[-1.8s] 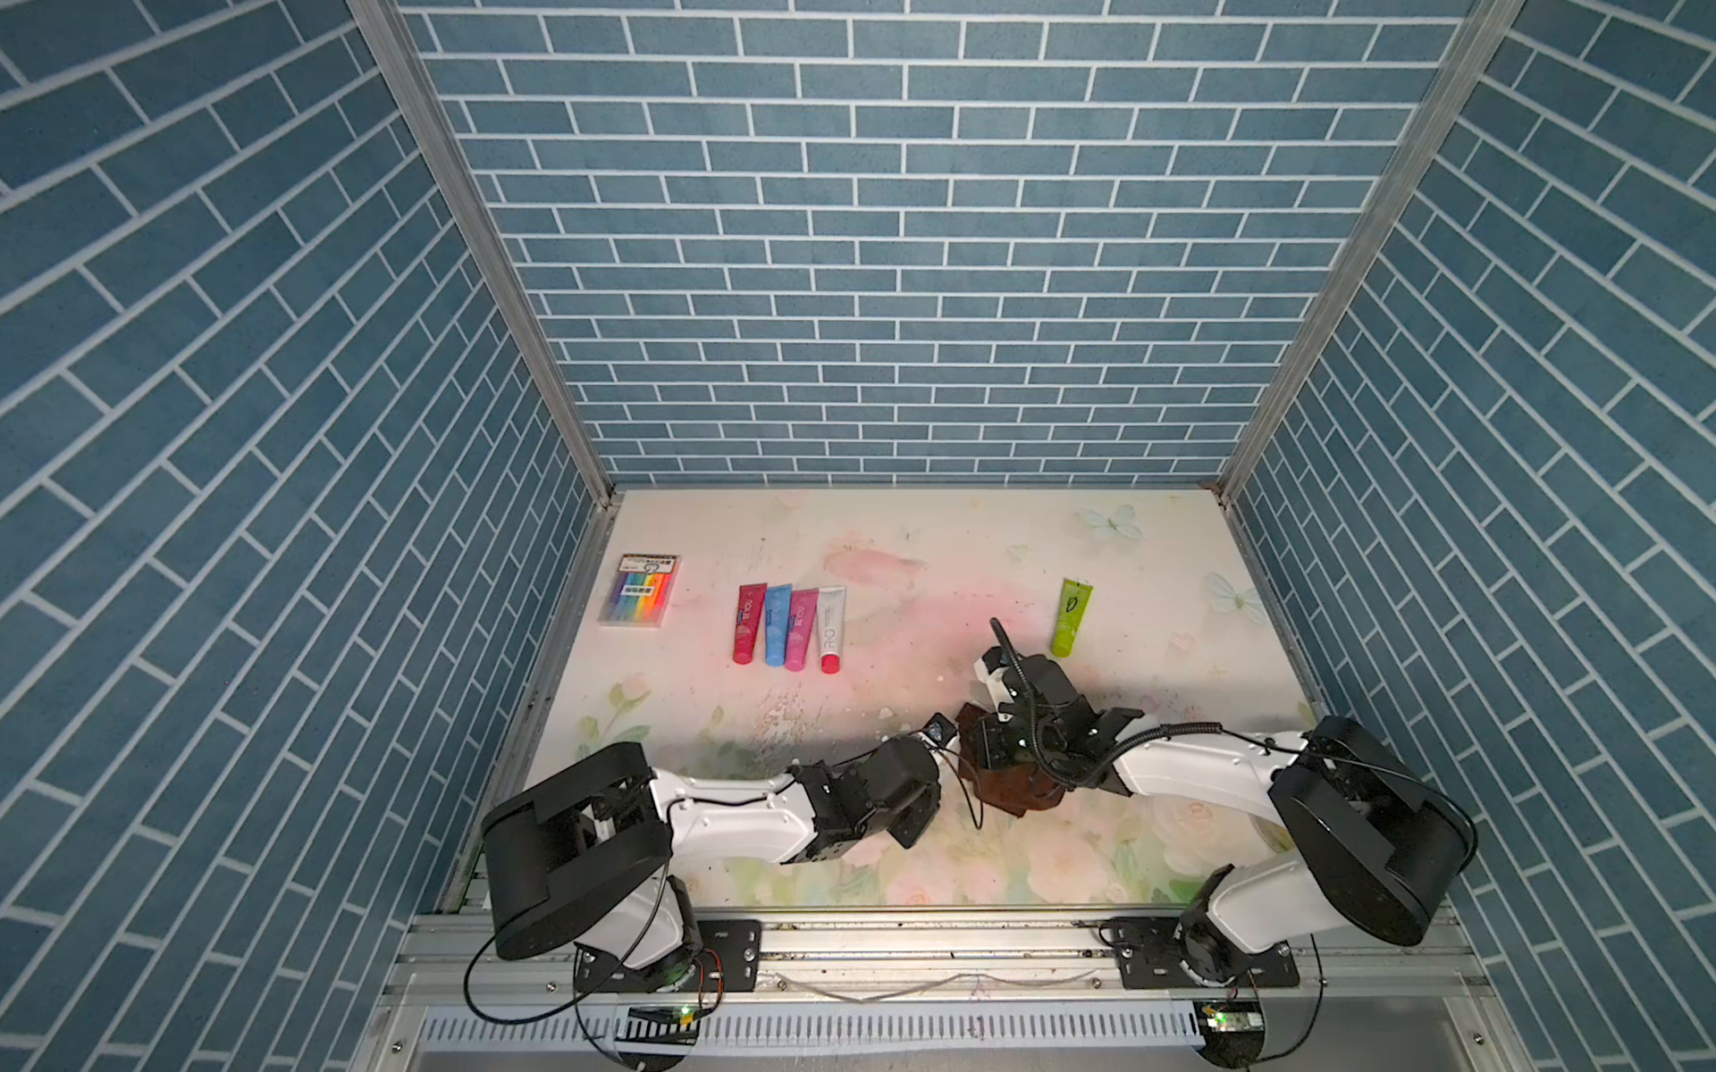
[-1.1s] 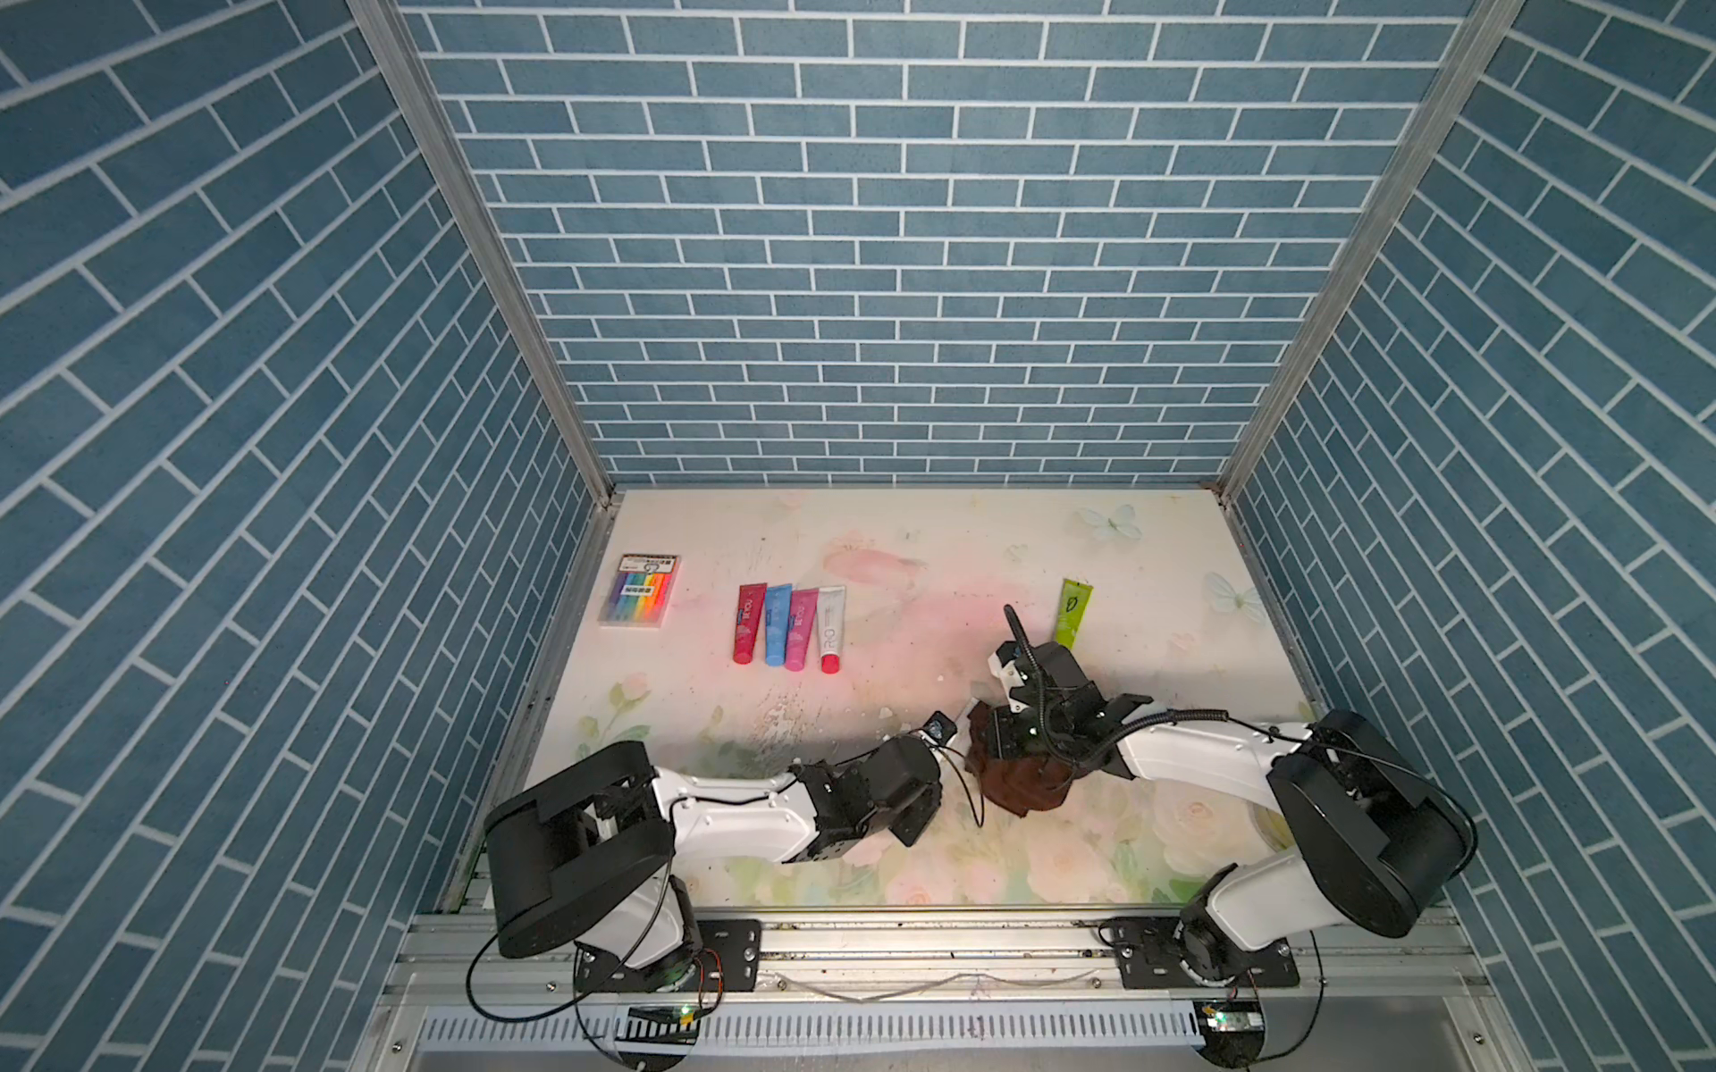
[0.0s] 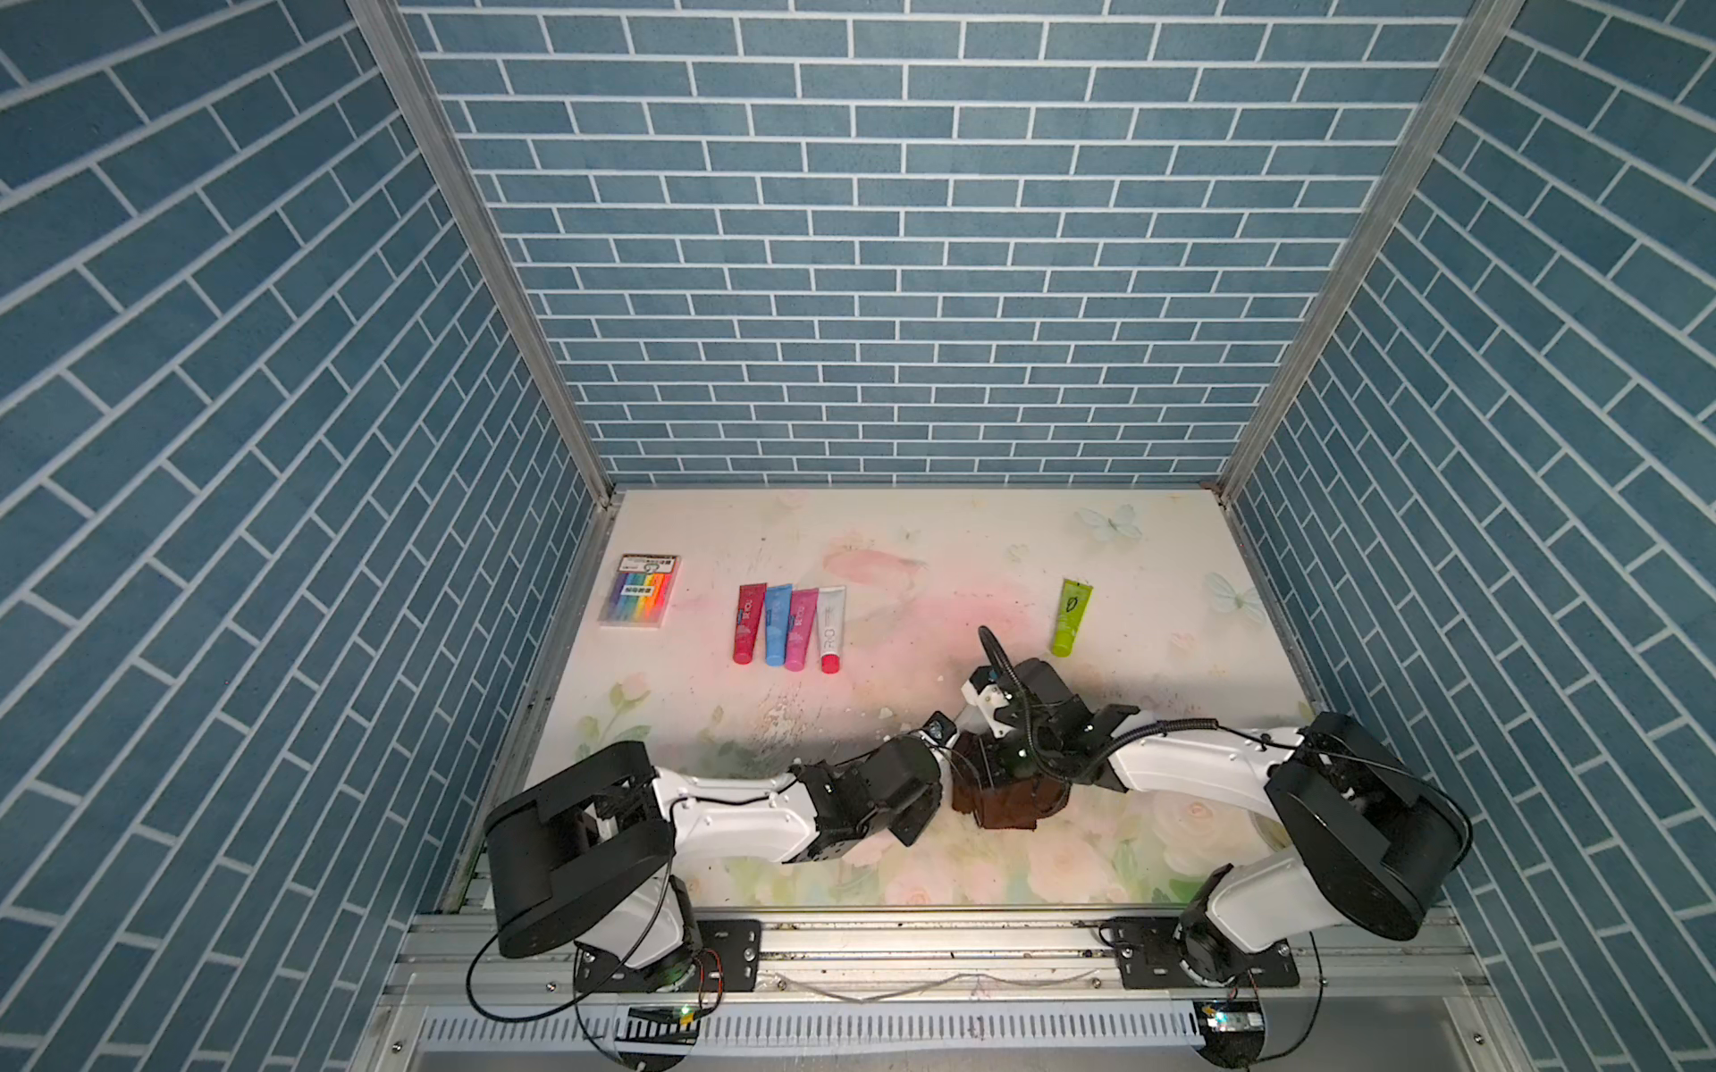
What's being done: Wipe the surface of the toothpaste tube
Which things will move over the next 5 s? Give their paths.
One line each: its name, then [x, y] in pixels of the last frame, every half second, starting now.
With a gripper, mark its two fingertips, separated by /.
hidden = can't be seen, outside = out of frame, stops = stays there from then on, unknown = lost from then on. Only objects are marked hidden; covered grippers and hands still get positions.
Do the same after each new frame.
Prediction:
brown cloth: [1011, 775] [1039, 759] [1034, 754] [1003, 772] [1030, 772] [1046, 788] [1048, 793] [1049, 793] [1053, 791] stops
white tube with orange cap: [955, 740] [955, 740] hidden [955, 740] [955, 737] [903, 675] [860, 635] stops
robot's left gripper: [920, 778]/[934, 791] [923, 781]/[937, 795] [921, 780]/[935, 793] [917, 779]/[931, 791] [917, 776]/[931, 789] [889, 709]/[906, 713] [854, 665]/[872, 665] [847, 658]/[864, 658] [851, 638]/[914, 640] [989, 572]/[1051, 583] [1029, 603]/[1087, 618]
robot's right gripper: [962, 767]/[963, 767] [982, 732]/[984, 732] [965, 731]/[966, 731] [937, 764]/[939, 764] [988, 757]/[990, 757] [1020, 780]/[1022, 779] [1027, 786]/[1028, 786] [1028, 785]/[1030, 785] [1033, 786]/[1035, 785] [1048, 792]/[1050, 792] [1049, 792]/[1051, 792]

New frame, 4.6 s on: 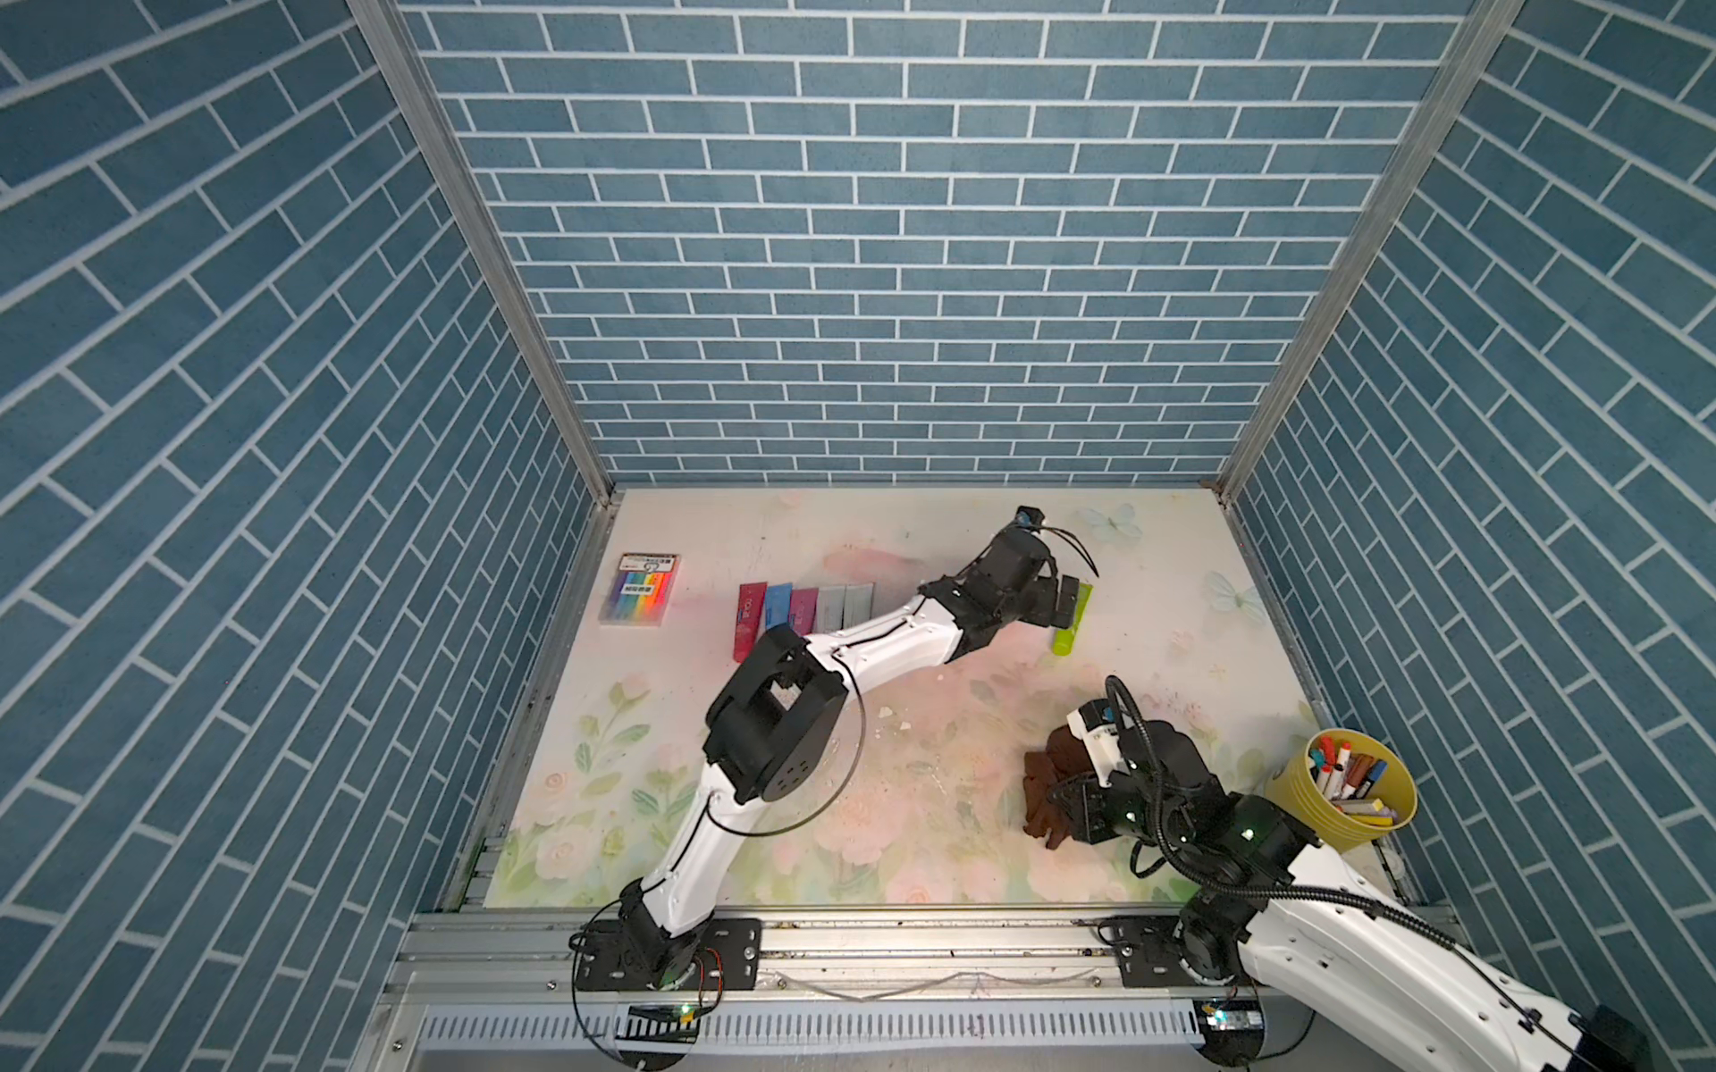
brown cloth: [1064, 788] [1064, 788] [1064, 788] [1064, 788] [1064, 788] [1067, 788] [1050, 773] [1030, 757] [1019, 752] stops
green toothpaste tube: [1070, 616] [1070, 616] [1068, 619] [1061, 613] [1025, 632] [969, 698] [955, 737] [952, 760] stops
robot's left gripper: [1014, 575]/[1074, 588] [1027, 611]/[1085, 626] [1034, 622]/[1069, 632] [1030, 628]/[1053, 634] [1011, 647]/[1027, 652] [931, 717]/[947, 726] [912, 787]/[927, 800] stops
robot's right gripper: [1049, 794]/[1050, 794] [1049, 793]/[1051, 793] [1049, 793]/[1051, 792] [1049, 792]/[1051, 792] [1050, 792]/[1051, 791] [1055, 789]/[1057, 789] [1028, 742]/[1030, 741] [987, 740]/[989, 740] [964, 735]/[966, 735] [942, 754]/[943, 753] [953, 748]/[955, 748]

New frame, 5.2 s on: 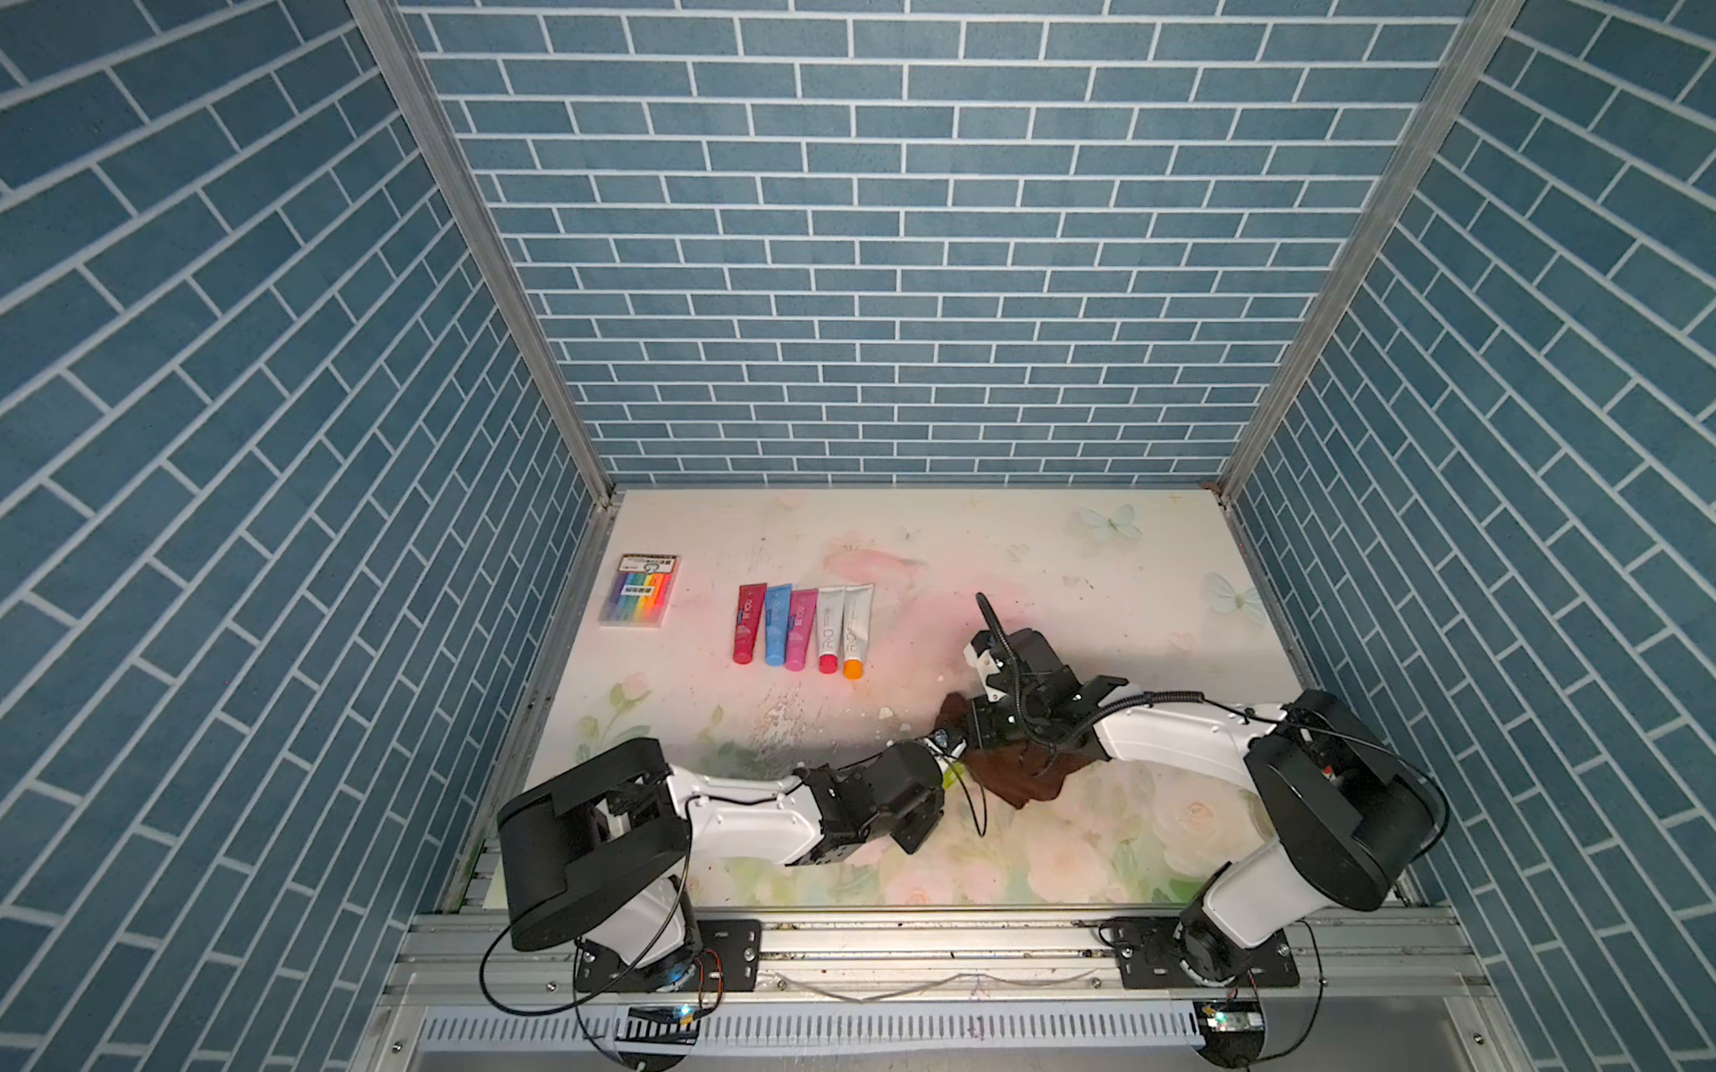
robot's right gripper: [965, 726]/[967, 726] [1004, 729]/[1006, 729] [961, 758]/[962, 758] [971, 753]/[972, 753] [1017, 729]/[1019, 729] [984, 757]/[994, 755] [967, 771]/[998, 763] [976, 754]/[979, 753] [984, 741]/[987, 741] [981, 744]/[984, 743] [975, 753]/[978, 752]

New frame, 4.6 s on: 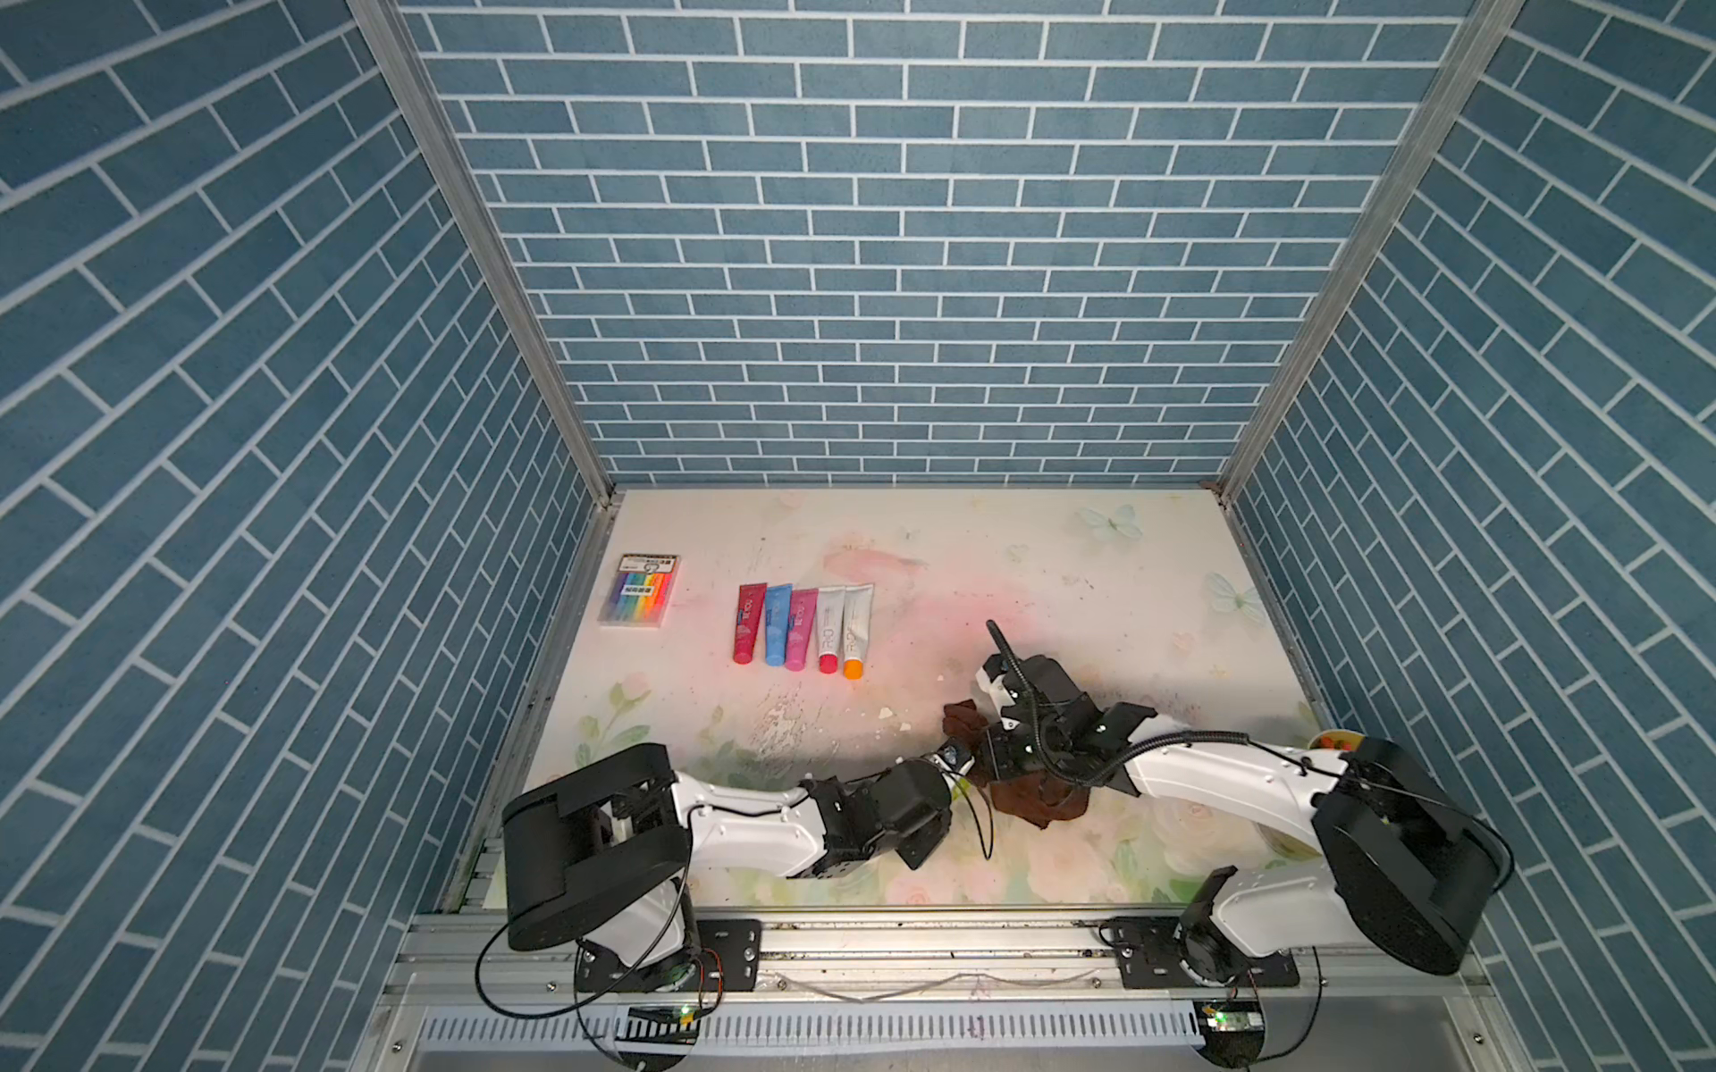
robot's right gripper: [975, 752]/[978, 751] [982, 747]/[985, 746] [1014, 738]/[1017, 738] [967, 761]/[970, 761] [1006, 739]/[1009, 739] [981, 759]/[984, 758] [976, 763]/[979, 763] [1003, 742]/[1006, 742] [979, 765]/[982, 764] [997, 745]/[1000, 745] [972, 759]/[975, 759]

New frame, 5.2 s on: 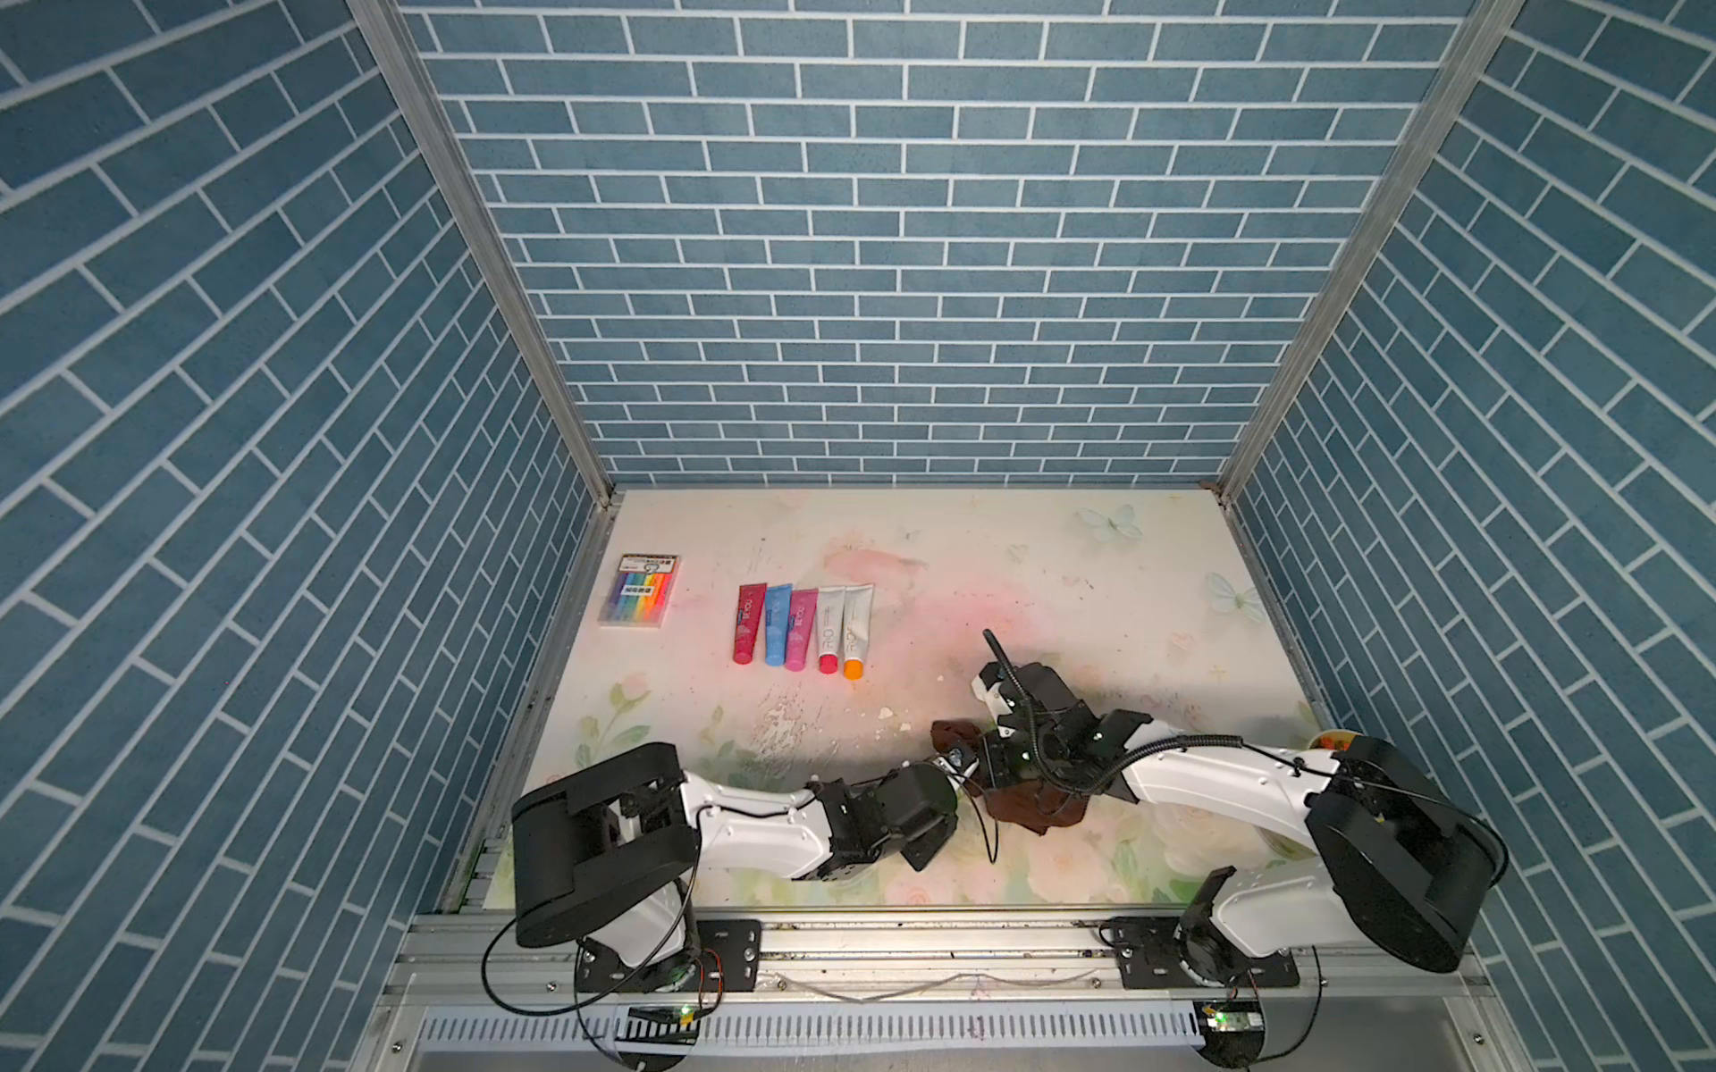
brown cloth: [1016, 775] [1049, 766] [1085, 768] stops
green toothpaste tube: [971, 775] [971, 767] [961, 747] [957, 743] [955, 746] [955, 748] [949, 743] [937, 734] [930, 729] [933, 734] hidden
robot's left gripper: [934, 801]/[948, 816] [935, 801]/[949, 817] [919, 788]/[936, 799] [947, 790]/[995, 816] [915, 713]/[943, 716] [931, 741]/[957, 742] [943, 745]/[960, 746] [960, 735]/[964, 735] [916, 705]/[919, 707] [930, 728]/[947, 739] [935, 714]/[980, 735]
robot's right gripper: [968, 762]/[971, 761] [1028, 743]/[1031, 743] [1074, 738]/[1078, 738] [1091, 751]/[1095, 751] stops

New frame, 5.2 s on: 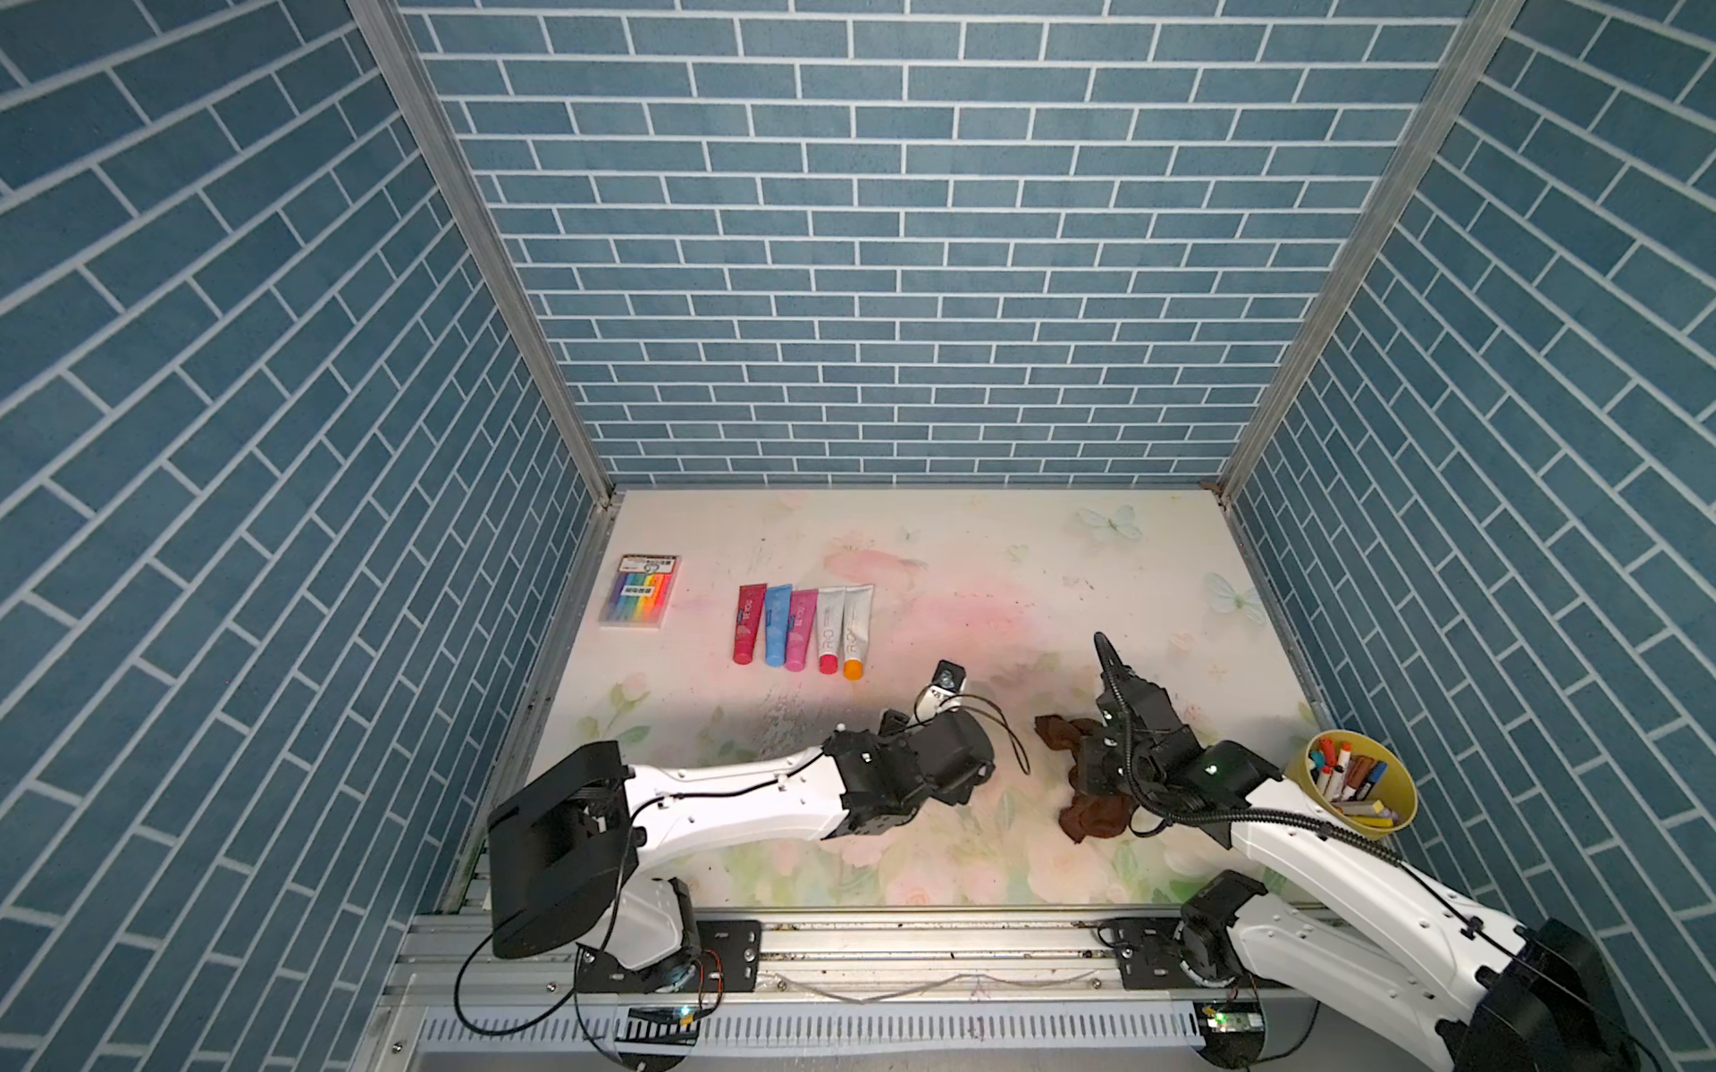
brown cloth: [1094, 772] [1094, 772] [1094, 772] [1094, 772] [1078, 764] [1061, 757] [1020, 758] [1019, 754] [1026, 751] [1016, 758] [1008, 764]
green toothpaste tube: hidden [933, 734] [933, 734] [947, 734] [955, 751] [964, 767] stops
robot's left gripper: [916, 726]/[970, 748] [901, 765]/[948, 782] [902, 769]/[933, 780] [917, 768]/[935, 778] [931, 788]/[946, 803] stops
robot's right gripper: [1086, 755]/[1090, 755] [1086, 756]/[1089, 756] [1084, 756]/[1087, 756] [1082, 754]/[1086, 754] [1046, 732]/[1049, 732] [999, 732]/[1002, 732] [977, 745]/[980, 745] [959, 755]/[961, 754] [1008, 733]/[1011, 733] [970, 767]/[973, 766] [957, 762]/[960, 761]

